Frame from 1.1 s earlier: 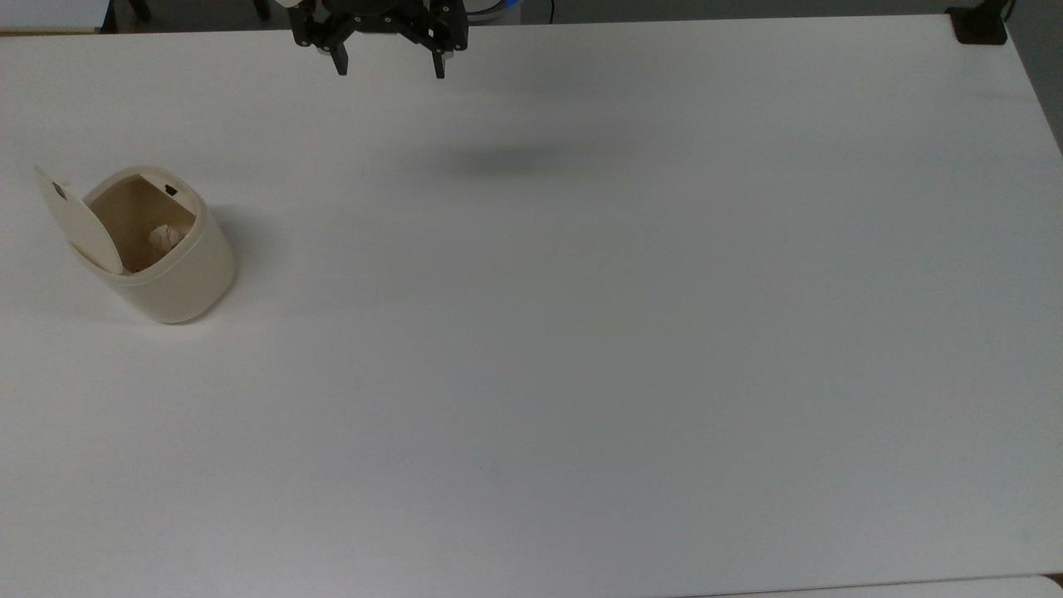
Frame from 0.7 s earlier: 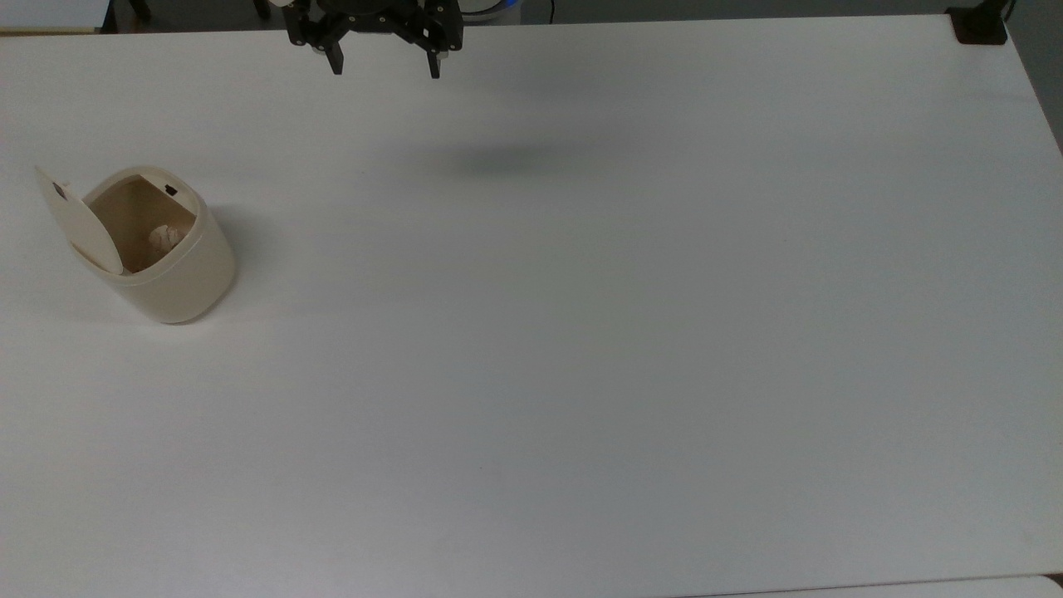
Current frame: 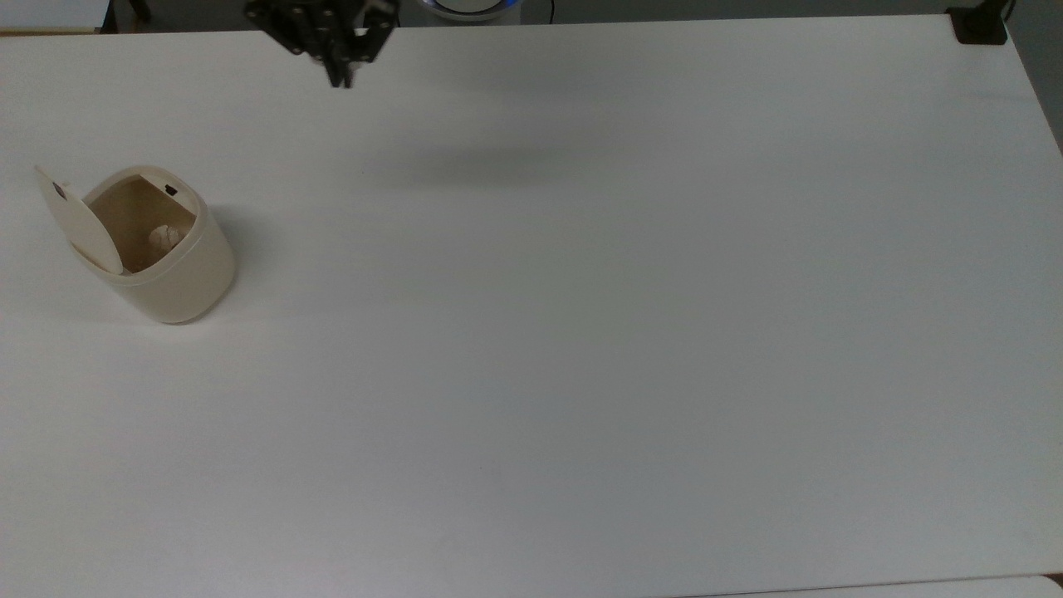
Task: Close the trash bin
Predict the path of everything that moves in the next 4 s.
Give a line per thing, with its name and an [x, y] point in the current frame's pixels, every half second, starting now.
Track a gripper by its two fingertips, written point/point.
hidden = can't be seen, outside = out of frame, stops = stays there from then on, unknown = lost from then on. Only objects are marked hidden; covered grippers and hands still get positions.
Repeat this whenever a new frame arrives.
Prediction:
beige trash bin lid: [80, 221] [80, 221] [80, 221] [82, 221] [114, 218] [135, 221] stops
gripper: [338, 80]/[352, 81] [165, 139]/[166, 140] [7, 152]/[8, 153] [18, 183]/[18, 183] [113, 192]/[114, 193] [162, 198]/[163, 199] [163, 201]/[165, 202] [227, 146]/[244, 155] [361, 84]/[445, 99]

